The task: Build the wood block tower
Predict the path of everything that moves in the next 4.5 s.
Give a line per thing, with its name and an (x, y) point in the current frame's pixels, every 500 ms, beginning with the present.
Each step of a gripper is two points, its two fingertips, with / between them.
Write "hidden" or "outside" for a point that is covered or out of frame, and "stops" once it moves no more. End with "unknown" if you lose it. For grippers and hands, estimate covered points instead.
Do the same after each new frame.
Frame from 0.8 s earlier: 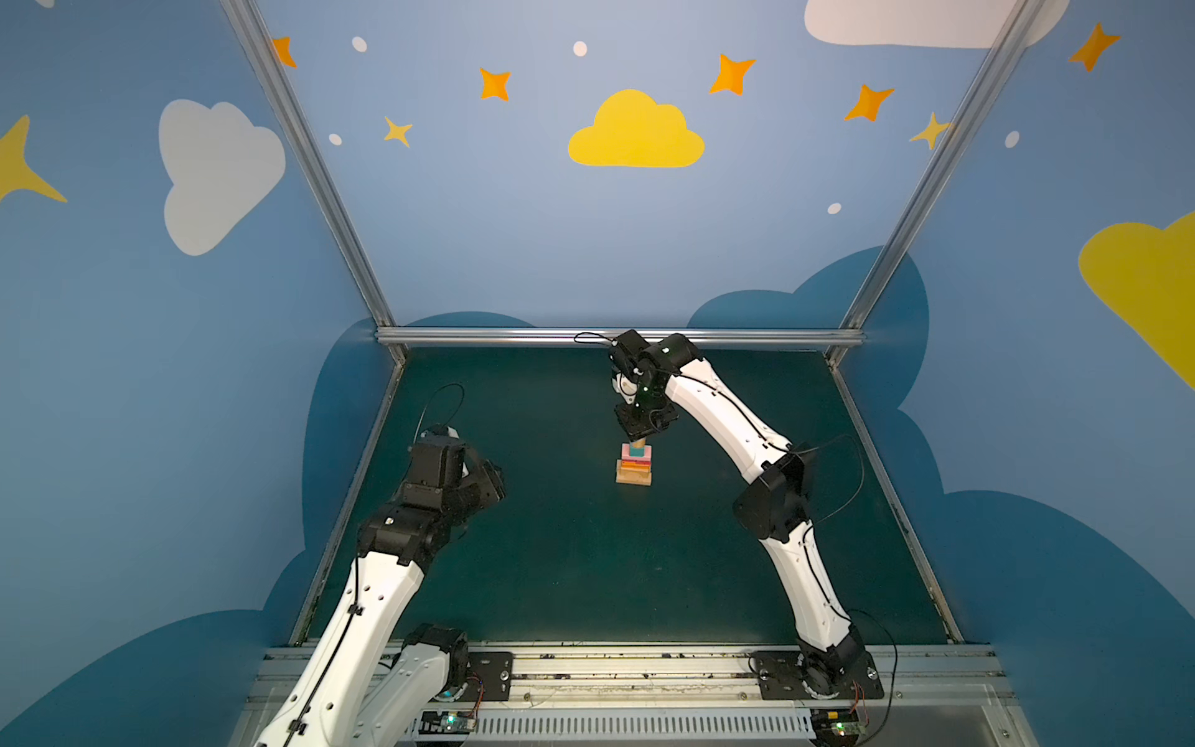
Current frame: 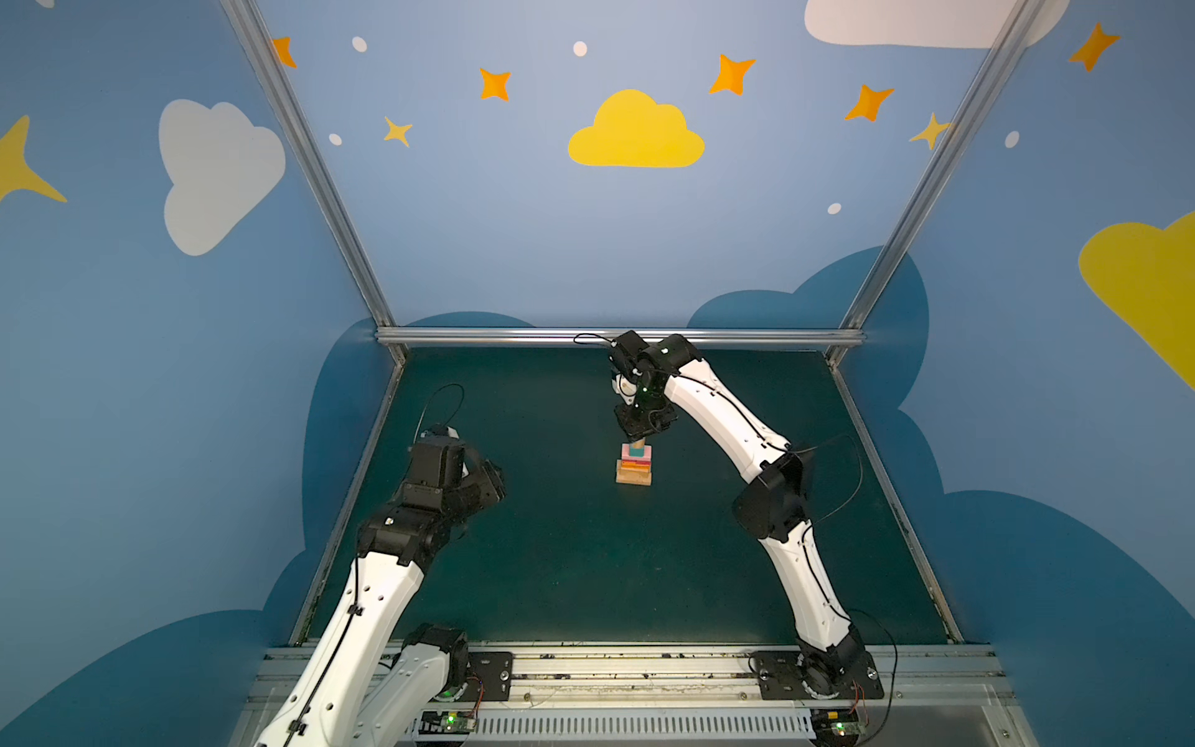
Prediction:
left gripper: (497, 489)/(456, 497) (497, 489)/(456, 497) (497, 489)/(456, 497) (499, 489)/(457, 497) (504, 488)/(461, 496) (500, 483)/(454, 490) (493, 481)/(436, 492) (491, 474)/(427, 488) (497, 456)/(435, 465) (495, 454)/(433, 463)
right gripper: (631, 439)/(648, 433) (628, 439)/(651, 433) (622, 441)/(657, 431) (659, 429)/(700, 422) (729, 452)/(772, 452) (773, 486)/(821, 491) (778, 486)/(832, 494) (772, 470)/(831, 480) (762, 458)/(822, 465) (754, 456)/(814, 463)

